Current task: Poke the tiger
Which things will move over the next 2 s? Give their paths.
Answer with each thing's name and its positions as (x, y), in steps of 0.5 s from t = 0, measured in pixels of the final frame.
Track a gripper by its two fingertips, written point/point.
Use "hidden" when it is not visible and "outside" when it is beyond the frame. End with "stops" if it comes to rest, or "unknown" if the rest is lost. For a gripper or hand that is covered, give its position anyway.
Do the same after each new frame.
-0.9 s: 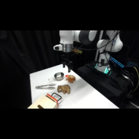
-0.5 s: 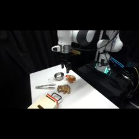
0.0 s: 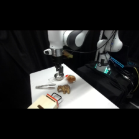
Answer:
black robot gripper: (57, 71)/(61, 76) (60, 77)/(61, 78) (61, 80)/(61, 81) (61, 83)/(62, 84) (62, 86)/(63, 87)

